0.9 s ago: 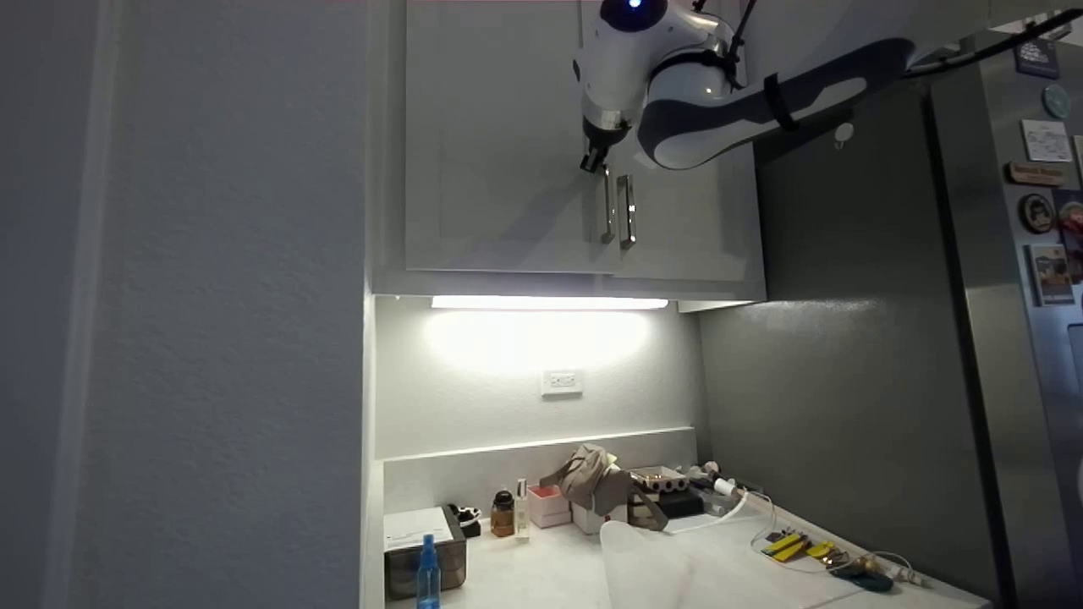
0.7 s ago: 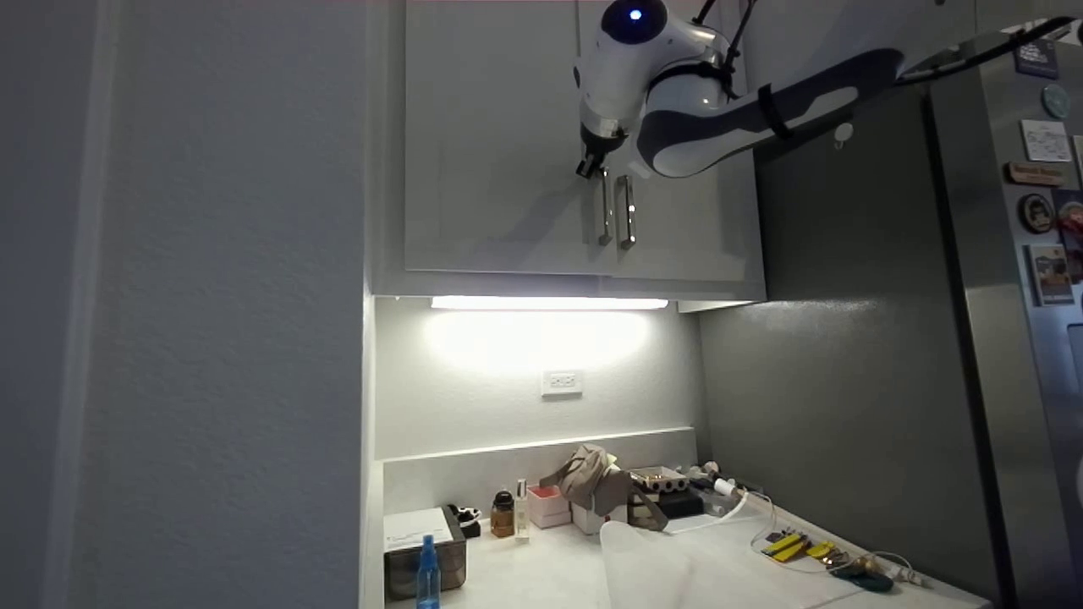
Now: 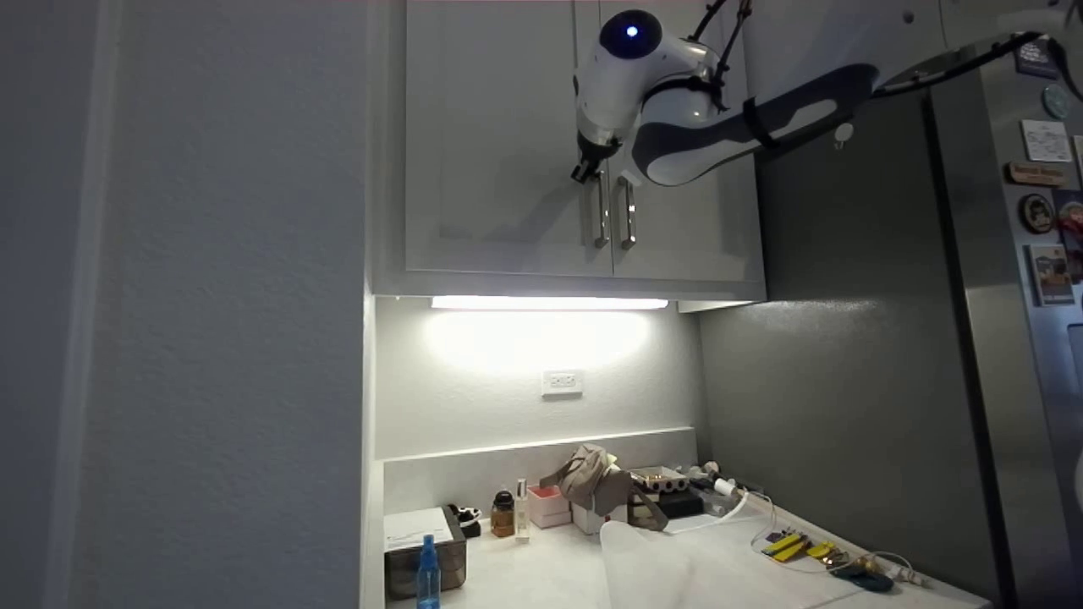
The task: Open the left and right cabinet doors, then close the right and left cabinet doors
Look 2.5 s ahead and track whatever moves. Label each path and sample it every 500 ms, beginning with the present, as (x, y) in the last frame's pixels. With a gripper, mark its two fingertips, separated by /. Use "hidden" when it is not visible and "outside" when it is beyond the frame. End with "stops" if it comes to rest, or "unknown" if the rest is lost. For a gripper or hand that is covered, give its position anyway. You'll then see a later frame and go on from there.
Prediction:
gripper: (586, 175)/(586, 175) (570, 173)/(569, 173) (543, 159)/(538, 162) (574, 136)/(565, 137) (590, 127)/(586, 116) (614, 115)/(615, 89)

